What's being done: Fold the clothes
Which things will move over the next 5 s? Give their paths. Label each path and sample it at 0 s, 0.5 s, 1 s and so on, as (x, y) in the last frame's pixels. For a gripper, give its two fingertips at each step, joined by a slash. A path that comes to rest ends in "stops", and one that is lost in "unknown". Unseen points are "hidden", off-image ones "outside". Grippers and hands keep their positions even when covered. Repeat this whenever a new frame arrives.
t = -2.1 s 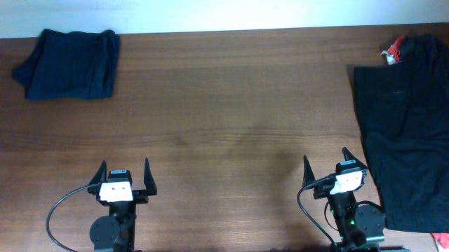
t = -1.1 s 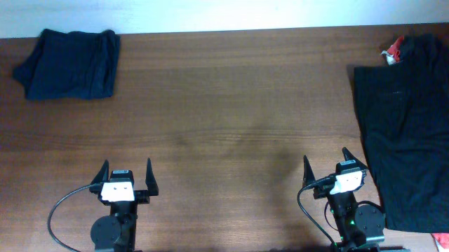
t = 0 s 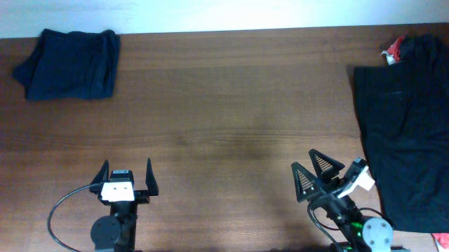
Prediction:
black shorts: (408, 146) (408, 146) (408, 146) (409, 146) (410, 146) (398, 127) (297, 125) (234, 132) (232, 133) (234, 131) (252, 122)
right gripper: (293, 164)/(311, 150) (304, 139)/(337, 118) (327, 67)/(330, 41) (342, 75)/(345, 59) (358, 84)/(360, 78) (363, 62)/(367, 59) (248, 93)/(253, 90) (206, 124)/(210, 121) (262, 127)/(265, 123) (309, 125)/(311, 120) (319, 102)/(321, 97)

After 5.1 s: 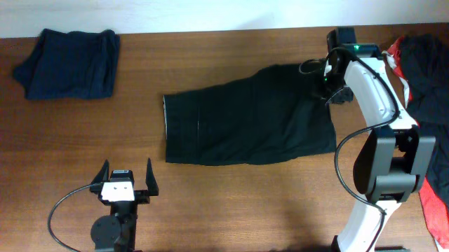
black shorts: (255, 120) (256, 121) (256, 121) (256, 121) (256, 121) (257, 121) (257, 121) (212, 116) (218, 116) (232, 117) (235, 123)
left gripper: (107, 160)/(149, 158) (107, 160)/(149, 158) (126, 150)/(151, 159) (145, 140)/(153, 160) (161, 131)/(157, 157) (168, 127)/(165, 144) (174, 124)/(173, 130) (157, 87)/(156, 92) (204, 106)/(200, 111) (239, 131)/(234, 134) (230, 135)/(224, 137)
right gripper: (321, 97)/(323, 92) (307, 92)/(333, 107) (321, 94)/(350, 111) (334, 96)/(368, 116) (345, 98)/(382, 119) stops

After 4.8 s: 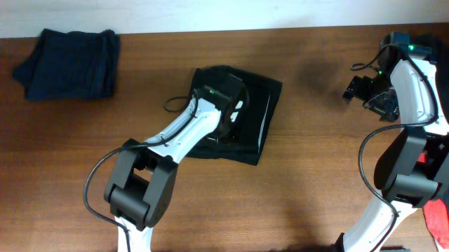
black shorts: (233, 116) (239, 133) (239, 133) (152, 82) (96, 59) (85, 62) (84, 69) stops
left gripper: (234, 136)/(229, 139) (223, 133)/(218, 136) (203, 131)/(201, 136) (135, 80)/(135, 85) (85, 54)/(86, 59) (75, 62)/(76, 67) (73, 76)/(74, 82) (93, 68)/(95, 86) (135, 102)/(140, 130) (144, 166)/(159, 188) (111, 168)/(152, 169)

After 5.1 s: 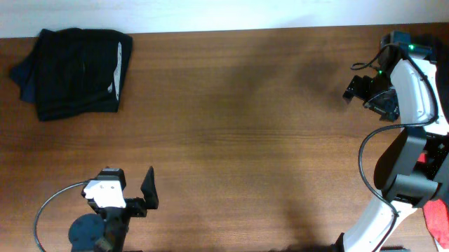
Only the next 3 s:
left gripper: (107, 169)/(152, 167) (109, 162)/(150, 158) stops
right gripper: (345, 98)/(382, 119) (345, 98)/(382, 119) (342, 97)/(380, 118) (339, 113)/(364, 113) (326, 152)/(336, 121) (299, 156)/(333, 147) (300, 156)/(338, 146)

